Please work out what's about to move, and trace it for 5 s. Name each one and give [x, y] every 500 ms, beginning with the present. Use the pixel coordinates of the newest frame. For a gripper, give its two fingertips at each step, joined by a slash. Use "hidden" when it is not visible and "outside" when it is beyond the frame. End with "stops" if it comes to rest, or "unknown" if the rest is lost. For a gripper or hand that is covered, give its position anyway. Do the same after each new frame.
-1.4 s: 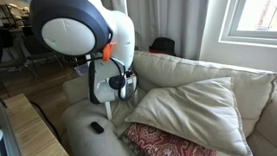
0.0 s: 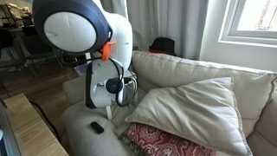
gripper: [112, 62]/[105, 63] [113, 62]/[106, 63] [111, 60]/[104, 61] [110, 62]/[103, 63] [110, 58]/[103, 60] [109, 62]/[103, 64] [111, 63]/[101, 65] [111, 64]/[101, 66] [114, 70]/[100, 72] [120, 76]/[106, 79] [123, 69]/[108, 70]

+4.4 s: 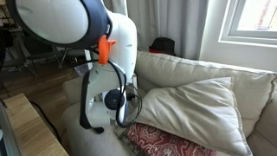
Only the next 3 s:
gripper: [118, 77]/[104, 79] [123, 70]/[108, 72] [119, 64]/[103, 63] [113, 64]/[96, 61] [104, 64]/[86, 61] [102, 50]/[83, 50] [102, 45]/[82, 46]

